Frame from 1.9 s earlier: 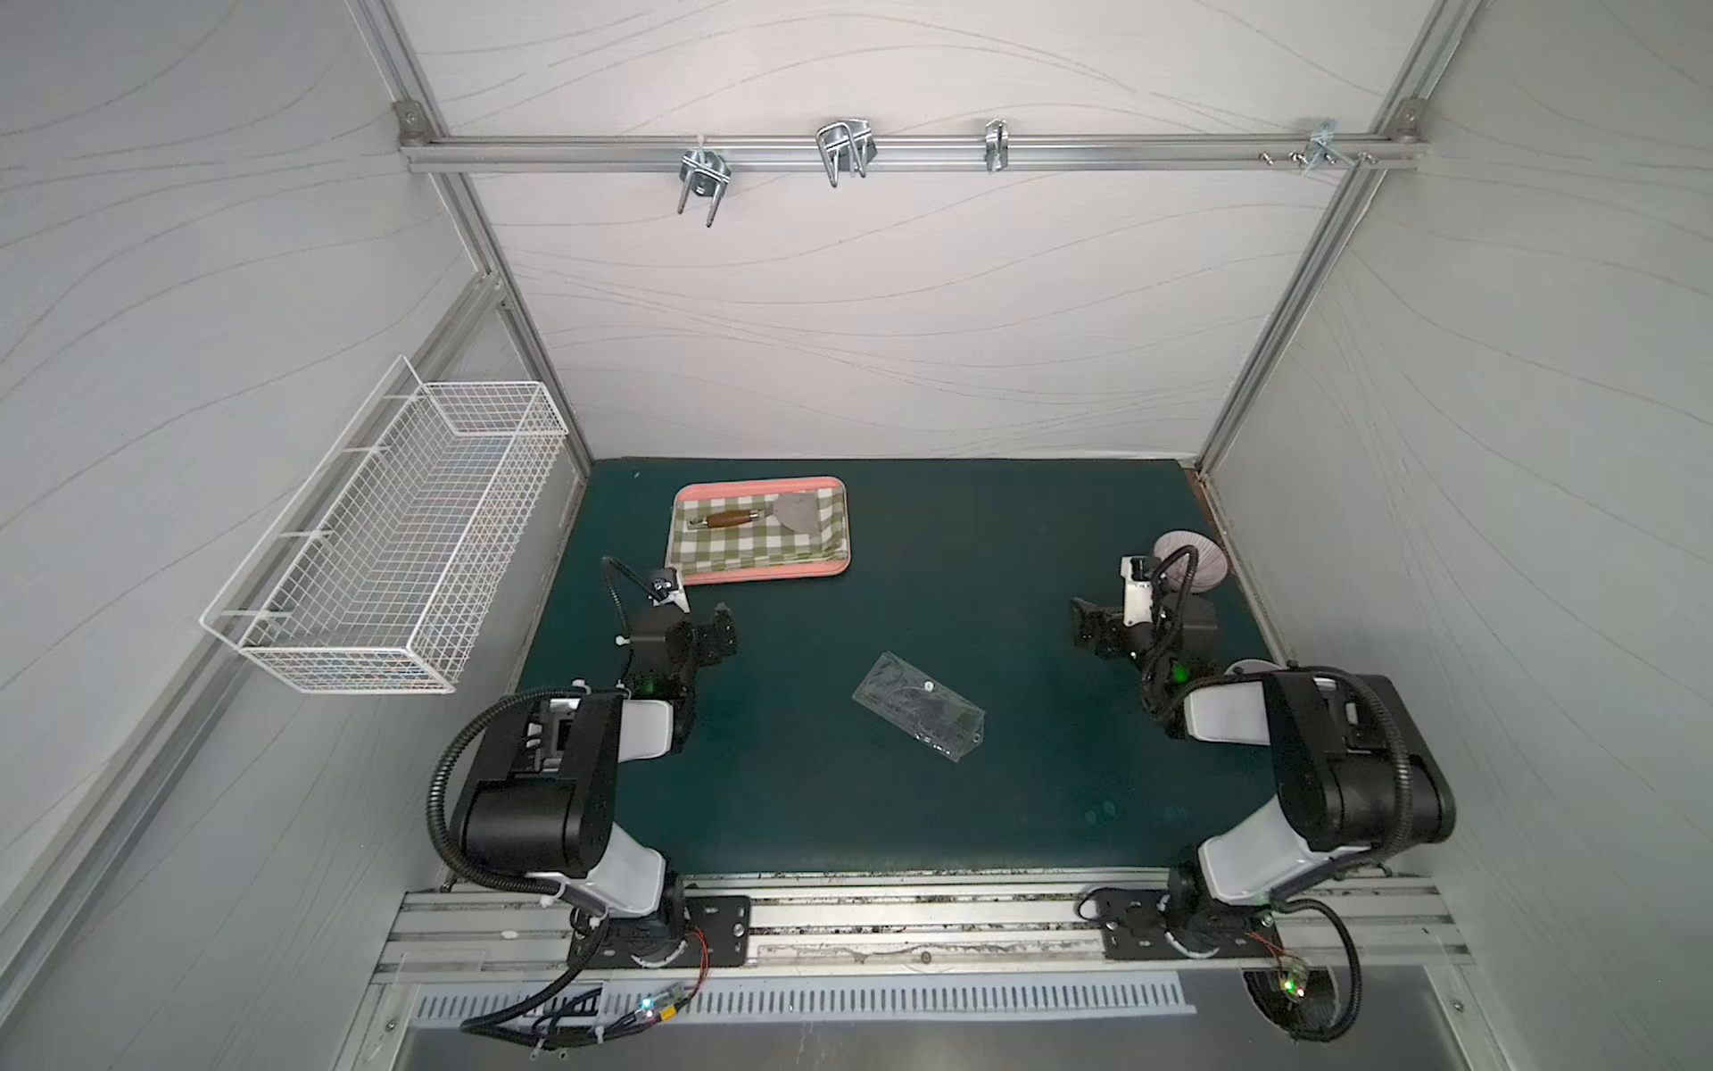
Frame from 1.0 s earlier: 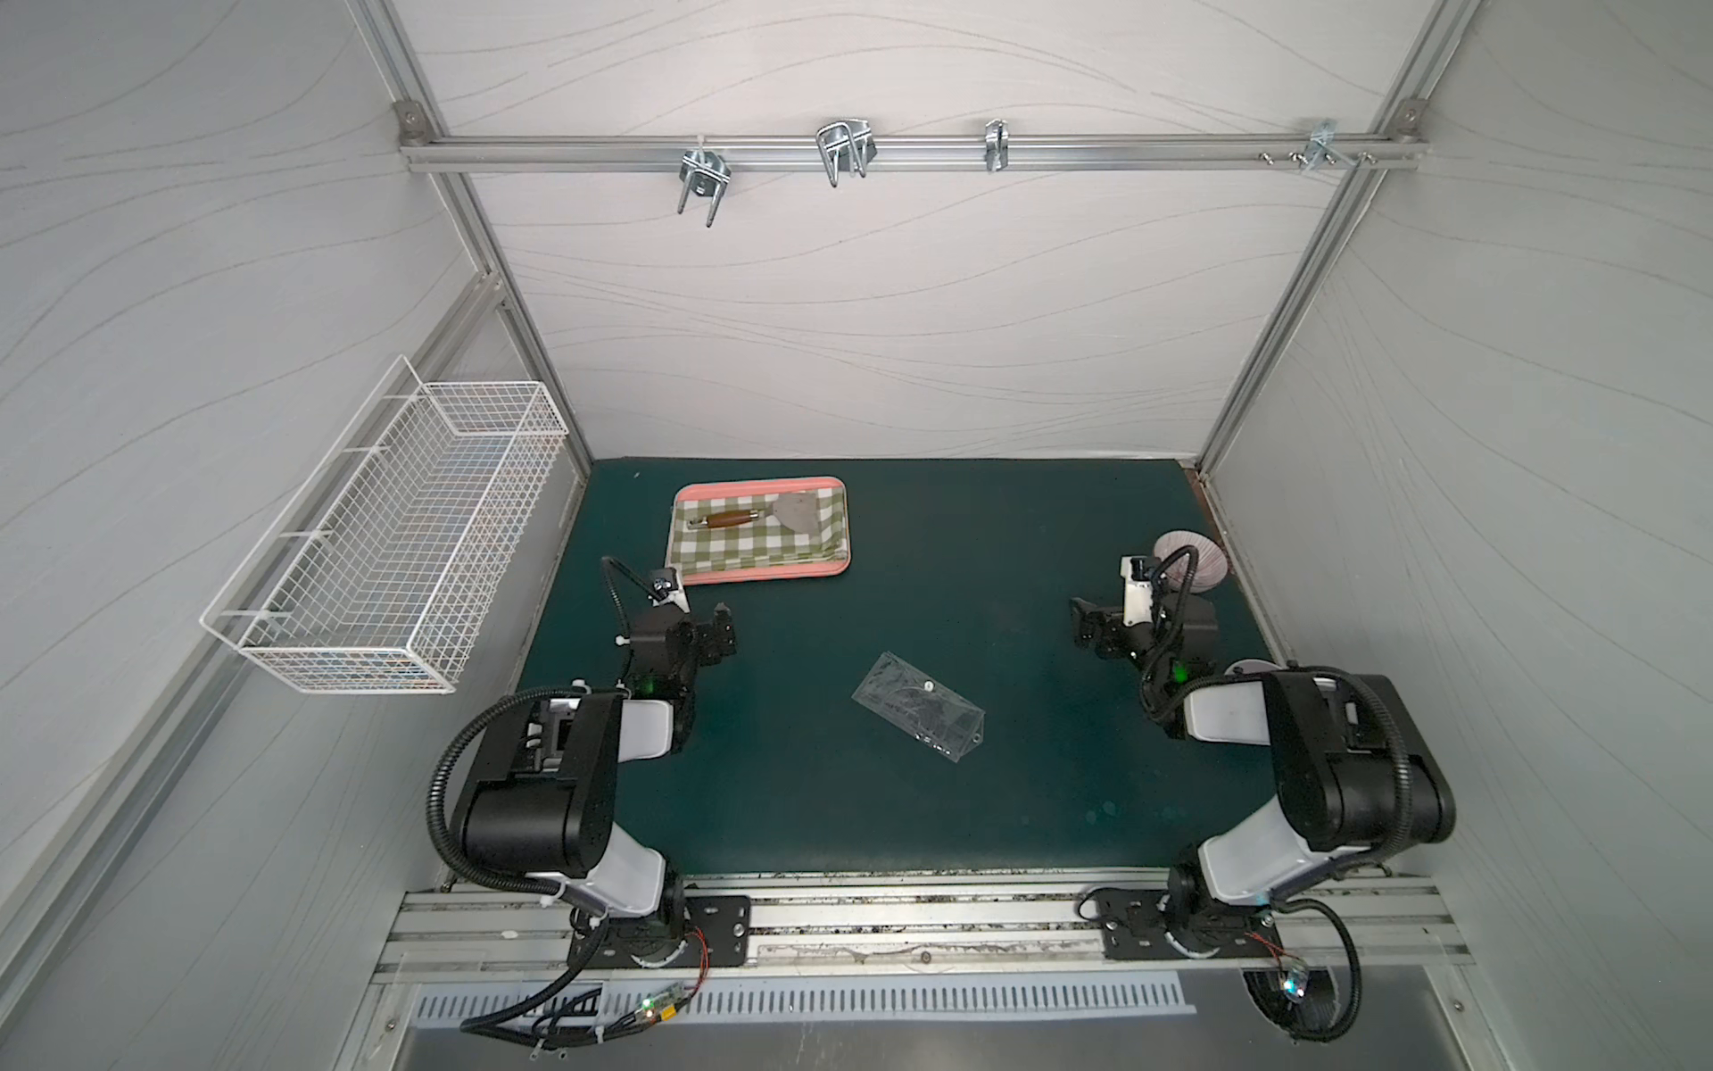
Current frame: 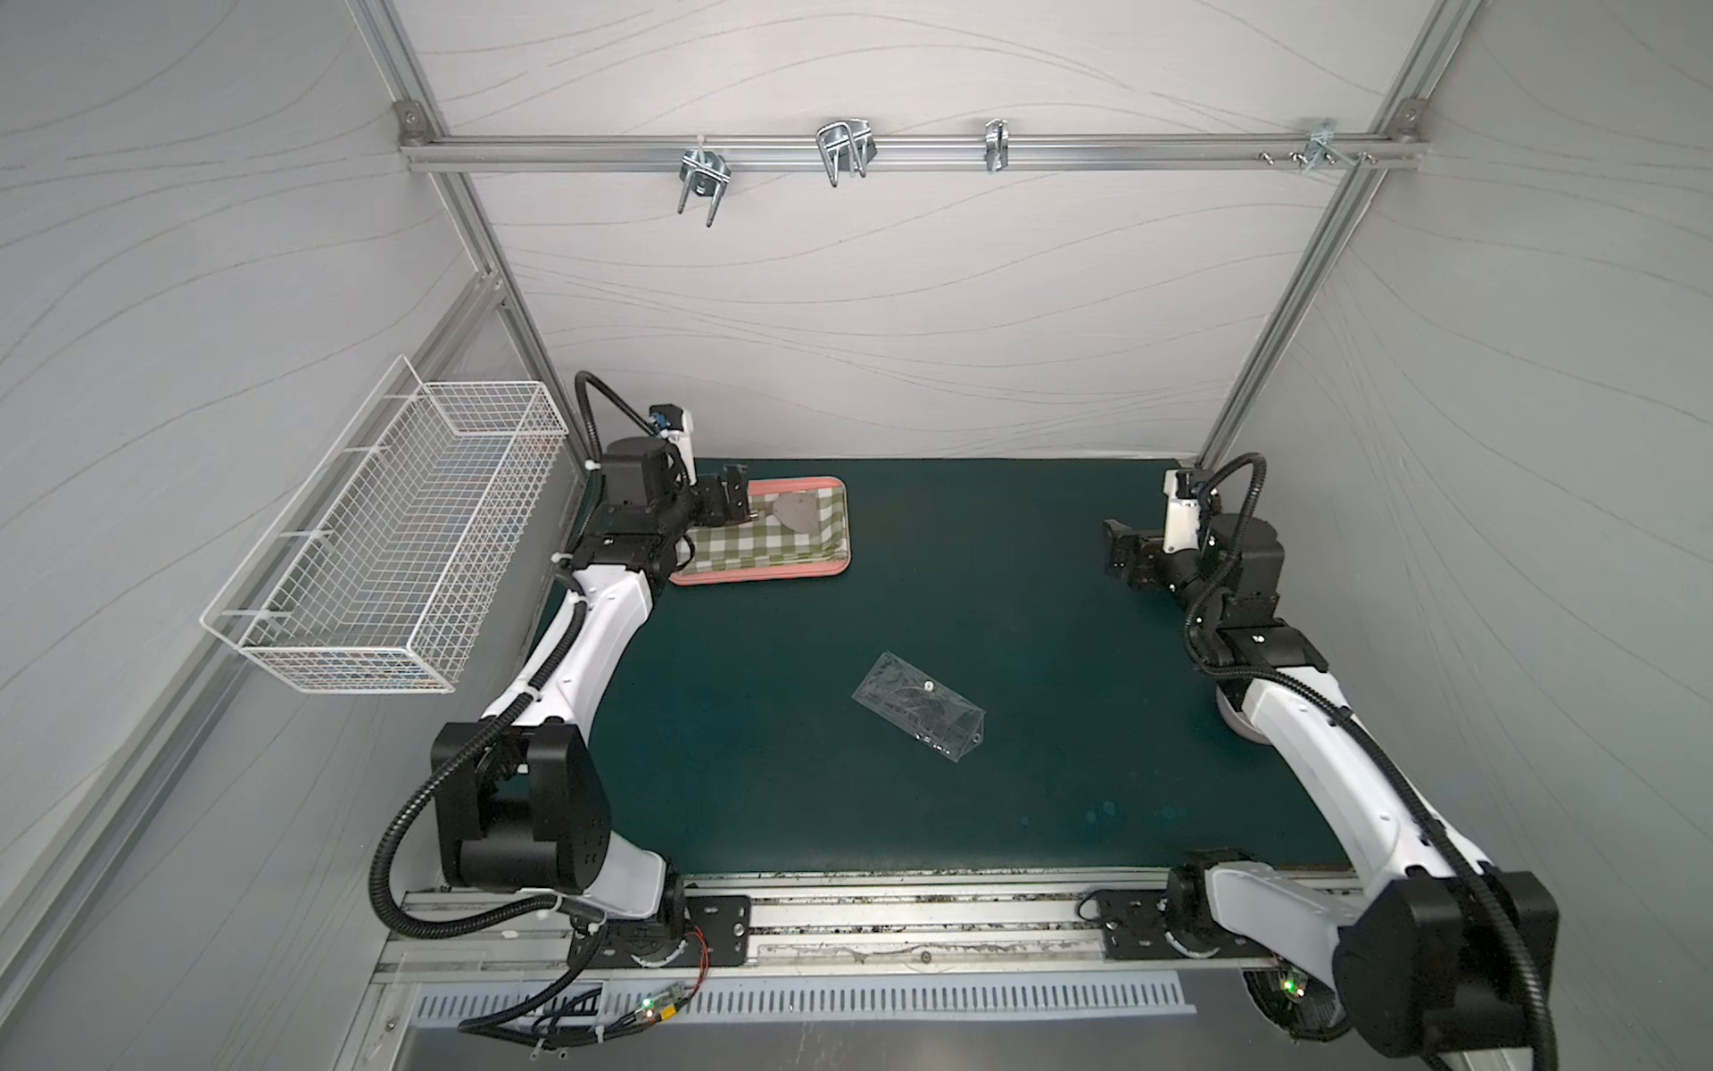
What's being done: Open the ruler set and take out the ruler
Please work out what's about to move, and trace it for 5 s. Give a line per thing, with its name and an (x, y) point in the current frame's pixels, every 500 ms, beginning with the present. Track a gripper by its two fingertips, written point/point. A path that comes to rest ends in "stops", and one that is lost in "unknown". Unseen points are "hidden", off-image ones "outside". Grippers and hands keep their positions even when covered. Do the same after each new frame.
robot's left gripper: (680, 476)/(744, 473) (749, 464)/(803, 486) (825, 559)/(854, 598) (878, 638)/(910, 685) (854, 655)/(901, 685) (851, 670)/(898, 689) (849, 690)/(894, 704) (859, 699)/(881, 705) stops
robot's right gripper: (1105, 526)/(1174, 523) (1082, 563)/(1152, 554) (1060, 613)/(1127, 605) (1012, 718)/(1070, 716) (991, 736)/(1043, 744) (966, 723)/(1013, 734) (955, 720)/(988, 729) (958, 727)/(985, 734) (954, 728)/(977, 733) (948, 728)/(961, 730) (956, 726)/(964, 727)

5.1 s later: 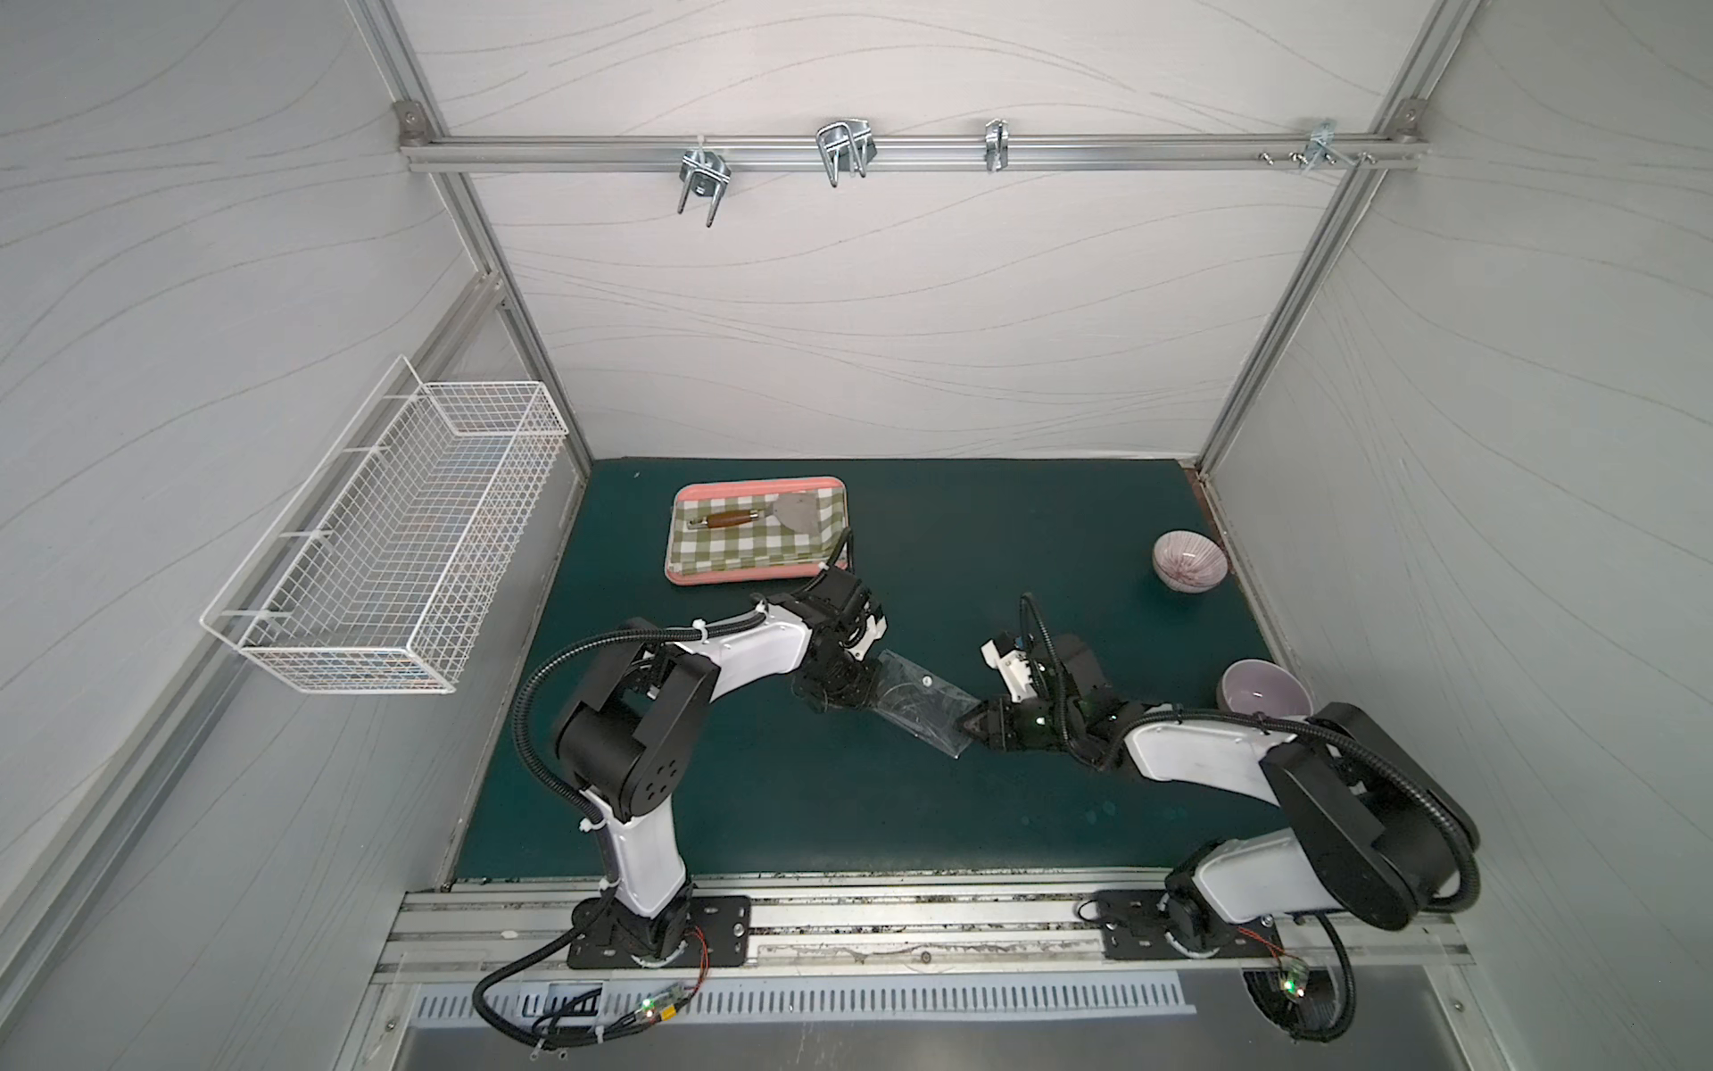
clear plastic ruler set pouch: (921, 702) (918, 696) (926, 659) (918, 621) (915, 619) (907, 606) (901, 586) (899, 576) stops
robot's left gripper: (863, 701)/(875, 704) (861, 700)/(878, 704) (835, 642)/(884, 659) (828, 544)/(874, 567) (862, 535)/(881, 568) (870, 547)/(878, 578) (876, 549)/(881, 581) (882, 553)/(885, 571) stops
robot's right gripper: (957, 727)/(963, 727) (957, 724)/(957, 724) (961, 679)/(961, 679) (966, 631)/(966, 630) (971, 614)/(971, 614) (961, 602)/(961, 601) (952, 575)/(952, 574) stops

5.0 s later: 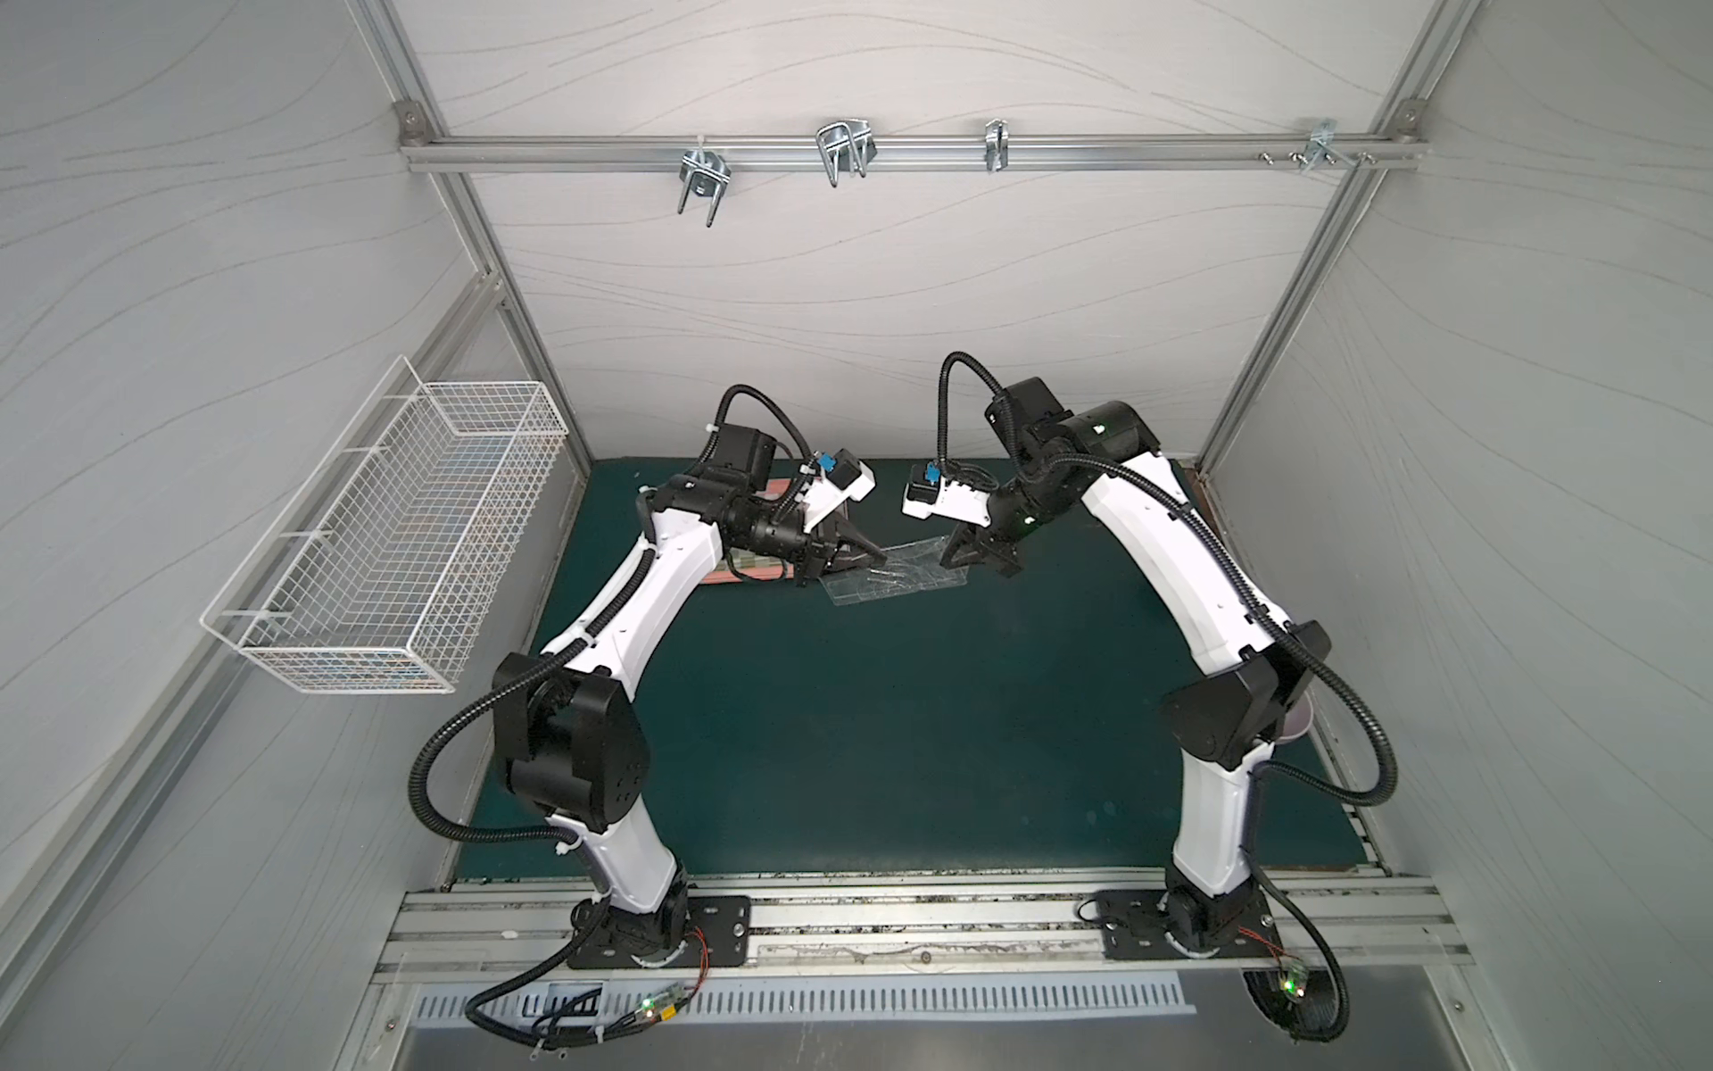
clear plastic ruler set pouch: (894, 570) (894, 565) (891, 557) (893, 524) (894, 465) (891, 447) (892, 457) (898, 460) (904, 463) (910, 484) (917, 510)
robot's left gripper: (884, 557)/(885, 559) (884, 552)/(885, 554) (885, 546)/(885, 548) (880, 527)/(880, 529) (873, 457)/(874, 458) (863, 443)/(863, 444) (860, 448)/(860, 448) (865, 453)/(866, 453) (877, 461)/(878, 461) (882, 481)/(895, 480) (849, 493)/(891, 505)
robot's right gripper: (943, 565)/(943, 565) (943, 565)/(943, 561) (935, 579)/(946, 524) (982, 532)/(1005, 486) (959, 497)/(970, 477) (934, 467)/(933, 449) (911, 469)/(907, 452) (900, 458)/(896, 448) (892, 449)/(892, 448) (886, 461)/(886, 461) (896, 480)/(898, 479)

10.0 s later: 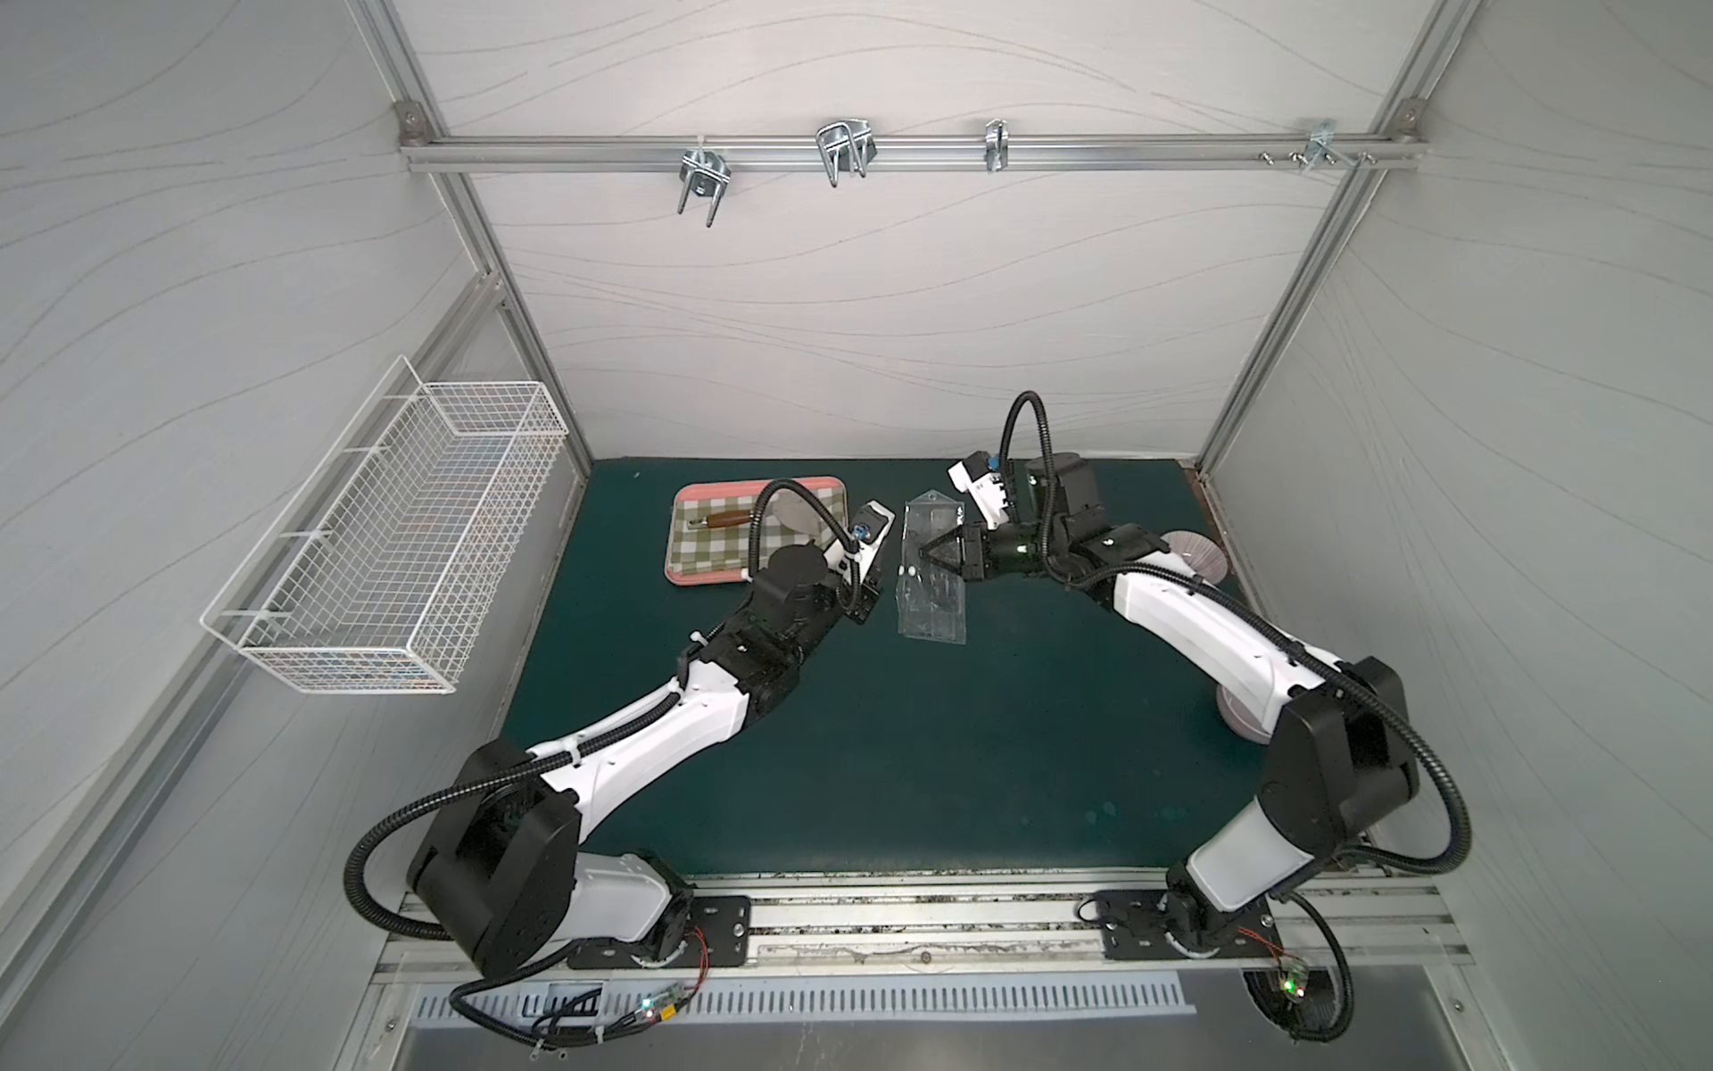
robot's left gripper: (869, 533)/(881, 541) (848, 524)/(901, 557) (862, 530)/(916, 567) (859, 528)/(911, 560) (852, 521)/(894, 540) (866, 528)/(901, 550) (875, 537)/(917, 568) (878, 532)/(919, 558) (881, 531)/(905, 545) (895, 535)/(910, 545) (906, 543)/(911, 547)

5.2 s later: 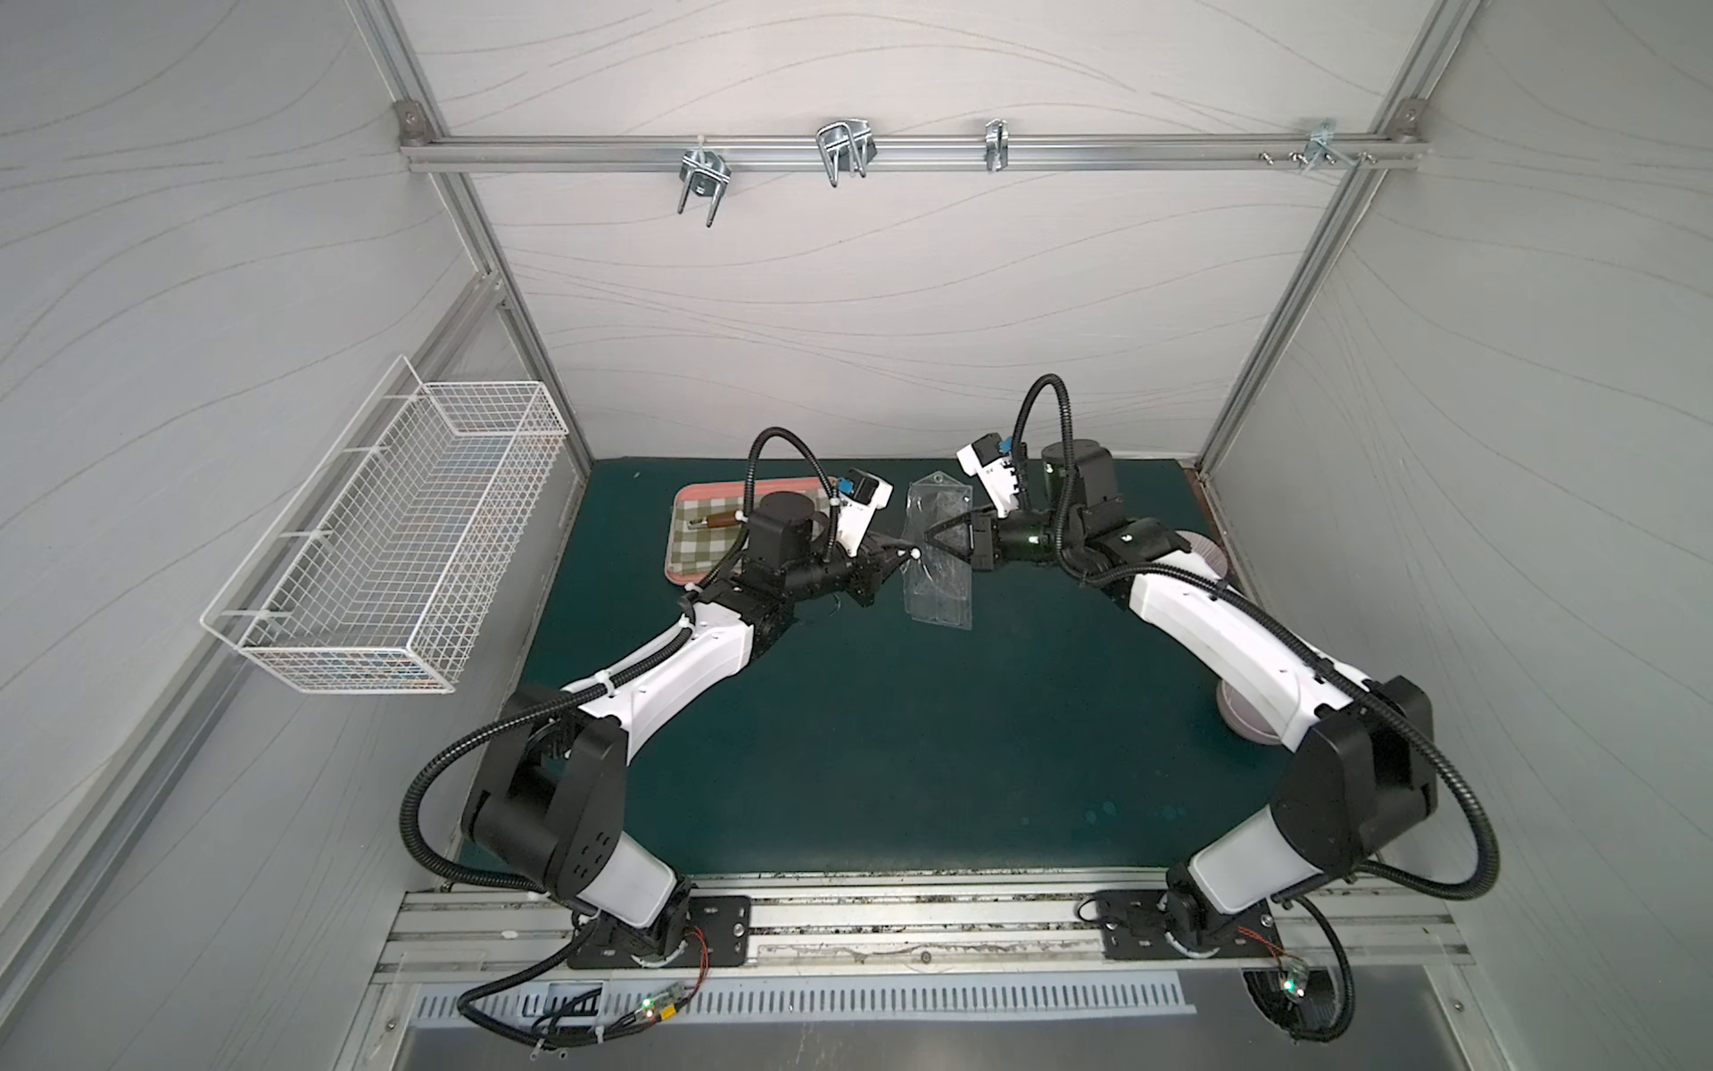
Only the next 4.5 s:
clear plastic ruler set pouch: (939, 549) (934, 552) (929, 555) (920, 557) (904, 557) (889, 560) (876, 577) (864, 593) (856, 603) (852, 613)
robot's left gripper: (912, 547)/(914, 550) (914, 552)/(914, 552) (903, 550)/(904, 550) (894, 544)/(895, 544) (889, 533)/(890, 534) (868, 555)/(869, 555) (852, 591)/(853, 591) stops
robot's right gripper: (926, 537)/(928, 536) (925, 539)/(927, 538) (931, 538)/(933, 538) (934, 540)/(948, 535) (942, 550)/(970, 544) (976, 554)/(994, 549) (940, 582)/(940, 582) (879, 579)/(879, 579) (878, 578)/(878, 578) (873, 599)/(873, 599)

